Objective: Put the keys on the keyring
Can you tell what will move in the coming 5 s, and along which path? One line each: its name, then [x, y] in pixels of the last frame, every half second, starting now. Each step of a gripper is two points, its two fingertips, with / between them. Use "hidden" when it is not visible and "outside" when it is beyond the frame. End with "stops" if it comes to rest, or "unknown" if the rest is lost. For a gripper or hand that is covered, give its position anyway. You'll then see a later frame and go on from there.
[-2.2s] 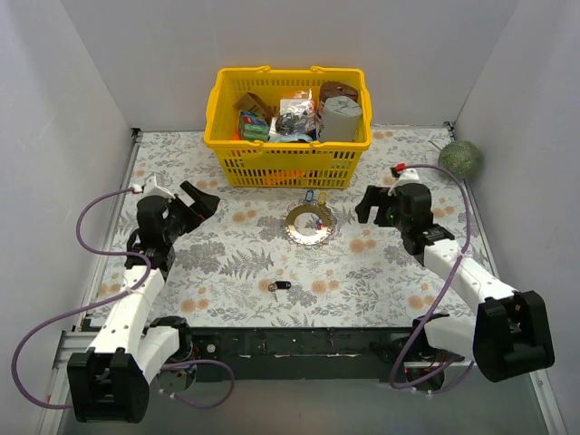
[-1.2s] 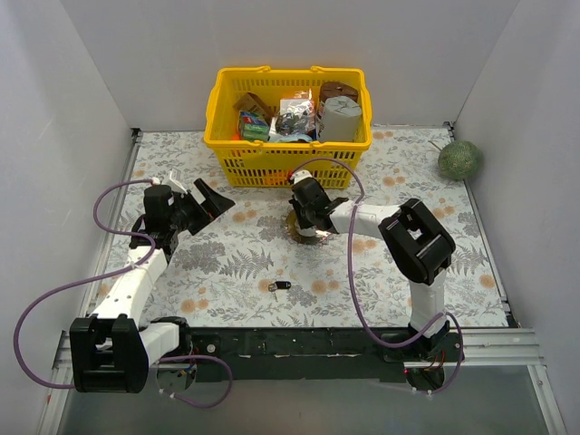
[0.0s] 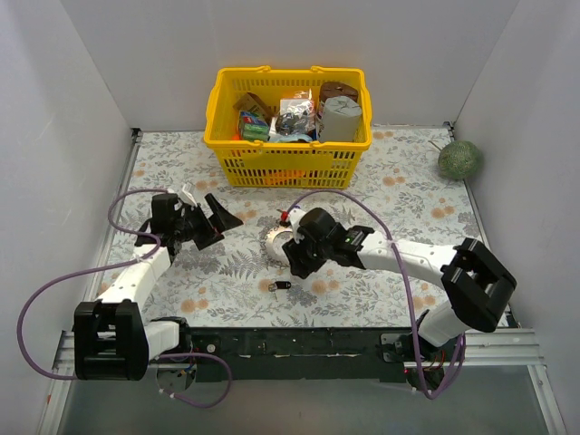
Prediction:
robot's left gripper: [224, 236]/[242, 221] [238, 274]/[257, 255] [242, 279]/[263, 260] [243, 279]/[263, 260] [240, 263]/[263, 247] [245, 250]/[267, 236] [255, 246]/[277, 233] [252, 246]/[275, 233] [248, 250]/[272, 237] stops
robot's right gripper: [291, 272]/[302, 262] [291, 290]/[302, 282] [292, 291]/[308, 281] [287, 288]/[298, 282] [281, 265]/[292, 258] [313, 237]/[323, 236] [306, 247]/[313, 246] [307, 250]/[316, 248] [310, 261]/[319, 260] [307, 266]/[315, 267] [307, 265]/[309, 265]

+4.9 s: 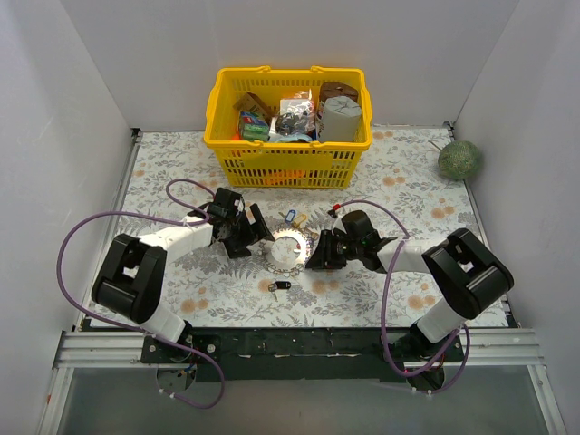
robot's left gripper: [251, 253]/[274, 239] [251, 252]/[274, 238] [250, 252]/[274, 238] [250, 252]/[273, 239] [251, 253]/[275, 240] [264, 248]/[284, 237] [260, 249]/[282, 237] [244, 246]/[268, 234] [252, 236]/[275, 226] stops
robot's right gripper: [306, 265]/[311, 266] [308, 260]/[308, 260] [309, 258]/[309, 258] [301, 253]/[307, 250] [302, 256]/[308, 254] [303, 258]/[309, 256] [306, 257]/[315, 252] [301, 254]/[318, 242] [299, 248]/[313, 236] [301, 255]/[308, 247] [303, 269]/[310, 260]

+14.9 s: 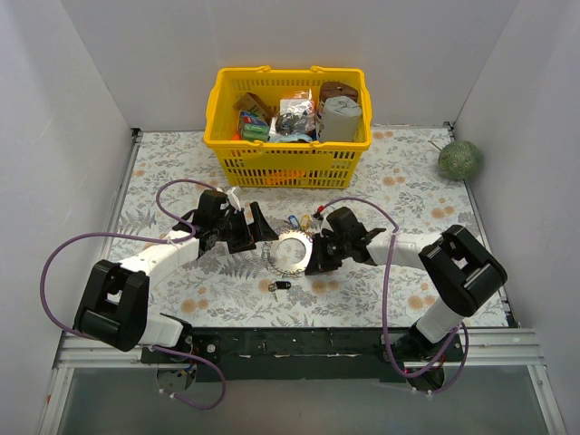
large metal keyring disc with tagged keys: [291, 251] [291, 247] [296, 251] [287, 248] [291, 241] [297, 235] [294, 240] [298, 242] [297, 244] [302, 242] [302, 241]
robot's left gripper: [256, 246]/[278, 237] [255, 239]/[278, 230] [255, 203]/[278, 201] [268, 182]/[286, 190] [280, 184]/[287, 197] [286, 186]/[289, 196] [298, 196]/[302, 203] [300, 203]/[303, 207] [302, 205]/[304, 208] [299, 207]/[304, 213] [301, 210]/[302, 211]
robot's right gripper: [306, 272]/[306, 272] [308, 263]/[308, 263] [303, 236]/[303, 236] [298, 229]/[298, 229] [299, 222]/[299, 222] [301, 212]/[301, 212] stops

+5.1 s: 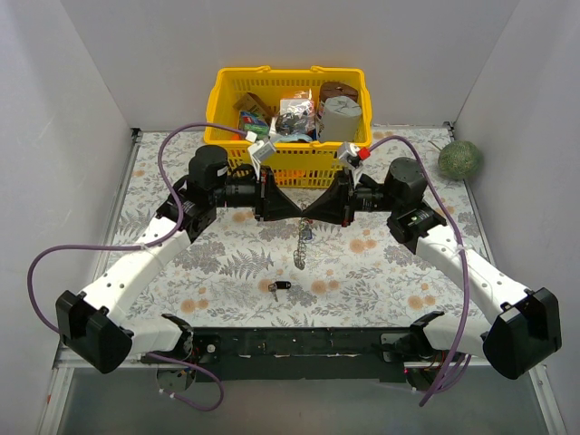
large metal keyring disc with tagged keys: [302, 240] [300, 243] [302, 258] [303, 257] [302, 259] [303, 259] [304, 259] [302, 255] [295, 251] [288, 246] [285, 241]
robot's left gripper: [301, 210]/[301, 211] [301, 213]/[302, 214] [299, 206]/[304, 213] [299, 213]/[302, 221] [303, 223]/[306, 228] [303, 224]/[305, 227] [304, 225]/[304, 226] [302, 223]/[302, 224] [293, 219]/[294, 220] [282, 217]/[283, 219] [284, 219]/[284, 221]
robot's right gripper: [301, 214]/[301, 214] [302, 219]/[302, 219] [304, 232]/[304, 232] [304, 233]/[304, 233] [303, 233]/[303, 233] [303, 232]/[303, 232] [303, 232]/[303, 232] [302, 230]/[302, 230] [308, 237]/[303, 215] [313, 230]/[310, 202] [312, 231]/[311, 204]

